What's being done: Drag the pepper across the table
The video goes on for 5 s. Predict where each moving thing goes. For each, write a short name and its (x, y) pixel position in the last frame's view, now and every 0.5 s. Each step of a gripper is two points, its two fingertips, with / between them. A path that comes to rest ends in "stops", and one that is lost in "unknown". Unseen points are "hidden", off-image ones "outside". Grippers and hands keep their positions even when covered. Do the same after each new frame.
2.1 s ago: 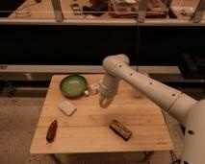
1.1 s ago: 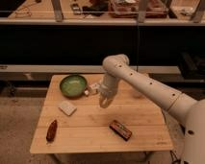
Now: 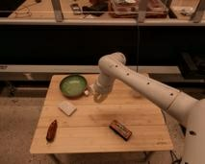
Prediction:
robot's right gripper: (98, 102)/(97, 101) (90, 103)/(81, 102) (86, 104)/(77, 103) (71, 108)/(61, 107) (63, 114)/(53, 115) (56, 120)/(48, 122) (61, 121)/(40, 124) (62, 122)/(38, 125) (63, 123)/(40, 126) (62, 124)/(38, 127) (58, 127)/(41, 129)

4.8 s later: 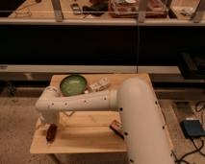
dark red pepper: (52, 131) (50, 132) (48, 133) (46, 134) (44, 135) (44, 136) stops
robot's right gripper: (60, 126)/(39, 128) (56, 128)/(42, 130) (54, 126)/(44, 127) (59, 126)/(42, 129) (60, 125)/(41, 127) (57, 125)/(37, 128) (52, 127)/(31, 132) (52, 127)/(32, 133) (48, 128)/(28, 137) (45, 132)/(33, 137) (46, 131)/(35, 136)

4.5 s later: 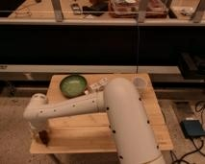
dark red pepper: (43, 136) (43, 137) (45, 135) (49, 134) (53, 132) (60, 129) (65, 126) (68, 124) (73, 122) (79, 120) (84, 119)
white square sponge: (68, 108) (68, 108) (68, 108) (68, 108) (68, 108) (68, 108) (68, 108) (68, 107) (70, 106) stops
robot's right gripper: (45, 132)/(33, 137) (46, 131)/(35, 136) (48, 129)/(38, 133) (51, 129)/(41, 133) (57, 126)/(47, 129) (61, 123)/(55, 125) (65, 122)/(60, 123) (68, 120)/(64, 121) (73, 118)/(69, 119) (79, 116)/(75, 117) (84, 115)/(80, 115)

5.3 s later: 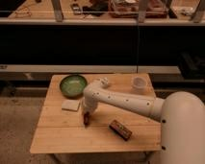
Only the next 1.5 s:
dark red pepper: (86, 117) (92, 116) (97, 116) (102, 116)
robot's right gripper: (88, 113)/(84, 114) (92, 112)/(88, 112) (99, 112)/(95, 112) (105, 112)/(101, 112)

